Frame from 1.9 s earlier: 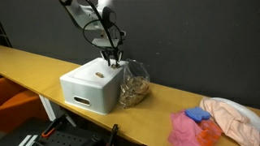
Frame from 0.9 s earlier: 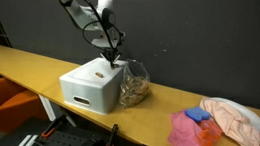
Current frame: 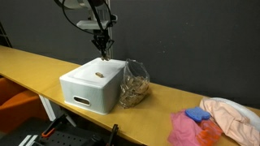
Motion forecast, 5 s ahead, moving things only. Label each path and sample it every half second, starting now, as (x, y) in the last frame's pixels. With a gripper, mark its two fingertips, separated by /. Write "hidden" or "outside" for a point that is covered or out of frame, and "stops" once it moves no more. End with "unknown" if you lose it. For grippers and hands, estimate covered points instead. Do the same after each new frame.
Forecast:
small tan ring: (104, 58) (97, 65) (95, 69) (97, 69) (98, 69) (96, 72) stops
small tan ring: (107, 58) (101, 64) (98, 68) (100, 68) (101, 68) (100, 71) (102, 72) stops
gripper: (104, 57)/(103, 57) (97, 65)/(97, 65) (95, 69)/(95, 69) (98, 67)/(97, 67) (99, 67)/(99, 67) (97, 70)/(96, 70) (100, 70)/(92, 70) (102, 72)/(88, 72) (102, 75)/(87, 75) (103, 69)/(86, 69) (106, 70)/(89, 70)

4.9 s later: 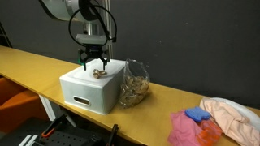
small tan ring: (96, 71) (96, 71) (96, 71) (96, 71) (97, 72) (99, 72) (104, 66) (110, 59) (121, 60) (135, 70) (139, 74)
small tan ring: (103, 73) (103, 73) (102, 73) (102, 73) (102, 73) (101, 73) (106, 67) (112, 60) (123, 62) (137, 71) (141, 75)
small tan ring: (97, 75) (97, 75) (97, 75) (97, 75) (98, 75) (100, 75) (105, 68) (111, 61) (121, 62) (135, 72) (139, 76)
gripper: (105, 69)/(88, 70) (105, 72)/(89, 73) (105, 73)/(89, 74) (104, 73)/(89, 74) (102, 74)/(94, 75) (99, 74)/(99, 74) (104, 66)/(103, 66) (111, 59)/(110, 59) (125, 59)/(124, 59) (137, 70)/(136, 70) (140, 75)/(139, 75)

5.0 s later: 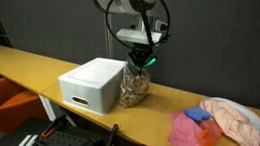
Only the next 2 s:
gripper: (140, 75)/(139, 75) (138, 74)/(137, 73) (136, 77)/(134, 77) (140, 67)/(129, 65) (124, 52)/(108, 49)

